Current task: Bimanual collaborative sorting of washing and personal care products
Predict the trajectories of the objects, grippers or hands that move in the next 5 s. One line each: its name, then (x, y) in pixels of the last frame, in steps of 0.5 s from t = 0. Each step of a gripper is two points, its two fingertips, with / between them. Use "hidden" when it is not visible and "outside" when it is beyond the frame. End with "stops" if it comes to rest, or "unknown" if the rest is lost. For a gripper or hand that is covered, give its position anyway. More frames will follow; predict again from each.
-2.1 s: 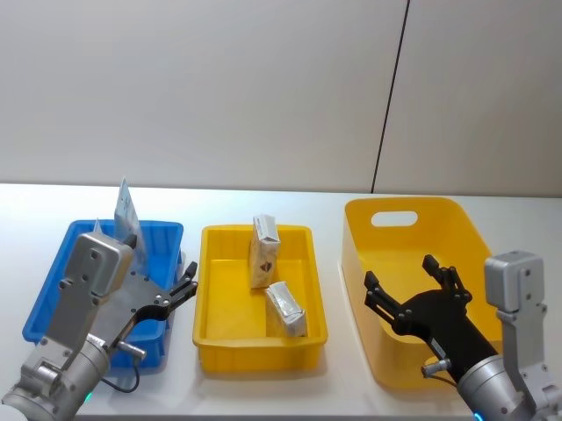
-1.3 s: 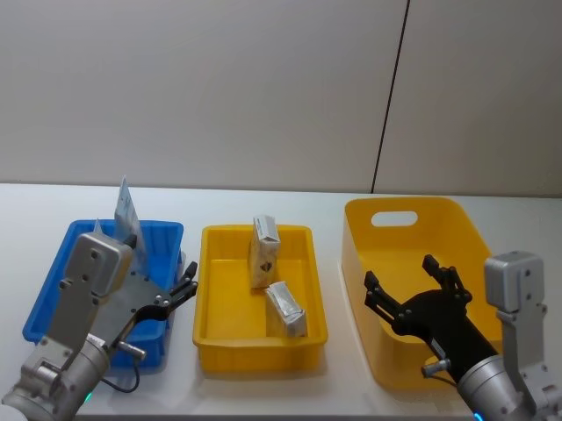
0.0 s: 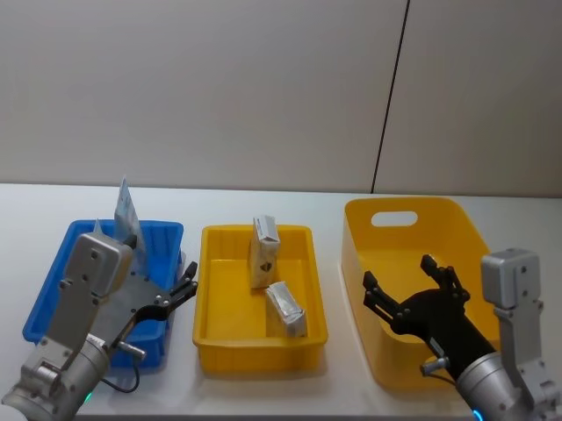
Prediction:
small white tissue pack: (285, 313) (285, 313) (285, 313) (285, 313) (285, 313) (285, 313) (286, 313) (292, 310) (310, 266) (328, 222) (400, 214)
robot's right gripper: (366, 275)/(422, 257) (345, 273)/(398, 255) (304, 277)/(355, 257) (278, 291)/(328, 272) (271, 311)/(320, 293) (265, 312)/(299, 297) (280, 308)/(295, 302) (294, 298)/(304, 294) (301, 258)/(309, 254) (335, 203)/(342, 200) (414, 188)/(421, 186)

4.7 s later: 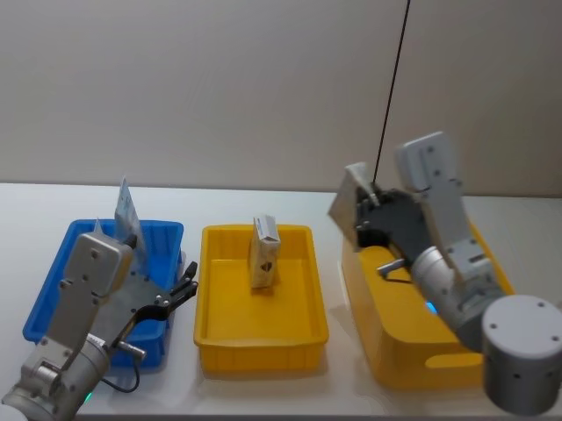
small white tissue pack: (353, 207) (432, 219) (438, 296) (443, 326) stops
blue and white tube: (105, 282) (105, 282) (105, 282) (105, 282) (105, 282) (104, 282) (101, 280) (102, 275) (106, 257) (117, 224) (158, 197)
robot's left gripper: (136, 239)/(193, 267) (136, 239)/(193, 267) (123, 238)/(181, 264) (84, 242)/(144, 260) (62, 258)/(122, 269) (61, 264)/(117, 270) (78, 261)/(110, 263) (90, 259)/(109, 260) (96, 237)/(112, 239) (105, 202)/(122, 204) (149, 169)/(165, 172)
robot's right gripper: (364, 189)/(371, 186) (442, 201)/(459, 196) (468, 228)/(517, 218) (458, 232)/(522, 216) (438, 228)/(500, 206) (431, 226)/(492, 203) stops

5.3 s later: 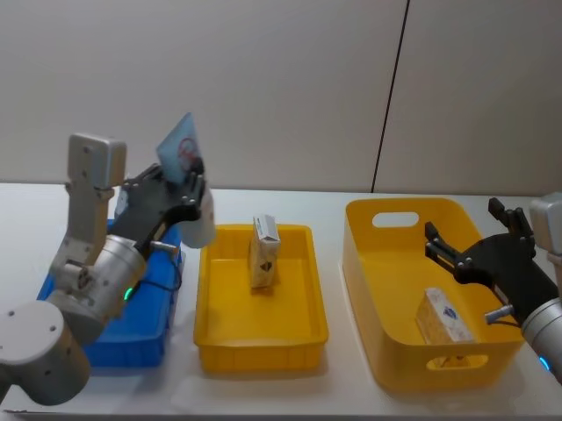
blue and white tube: (189, 182) (243, 175) (257, 174) (270, 174) (281, 174) (280, 175) (280, 176) (287, 175) (306, 170) (356, 165) (421, 164)
robot's left gripper: (184, 158)/(200, 162) (242, 148)/(256, 154) (274, 143)/(288, 151) (282, 142)/(296, 150) (284, 142)/(298, 150) (285, 142)/(299, 150) (285, 142)/(299, 150) (283, 139)/(303, 151) (273, 133)/(315, 158) stops
robot's right gripper: (428, 226)/(489, 201) (427, 226)/(488, 201) (395, 233)/(451, 205) (343, 238)/(393, 205) (307, 228)/(353, 195) (290, 218)/(334, 189) (270, 209)/(298, 190) (268, 199)/(279, 191) (290, 190)/(297, 186) (345, 183)/(352, 180) (411, 181)/(419, 179)

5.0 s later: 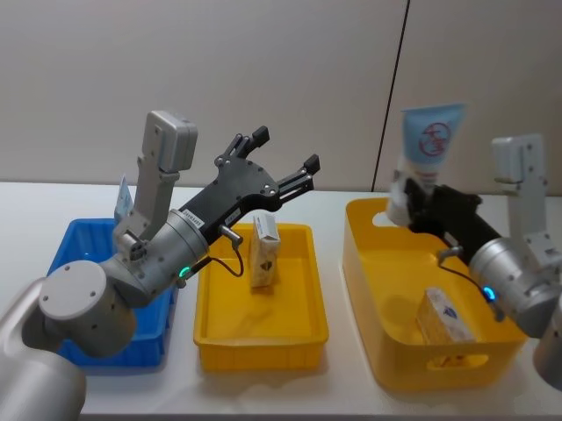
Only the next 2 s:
blue and white tube: (421, 164) (414, 264) (395, 283) stops
robot's right gripper: (411, 181)/(419, 179) (442, 191)/(475, 185) (445, 198)/(499, 188) (448, 200)/(503, 190) (450, 200)/(505, 190)

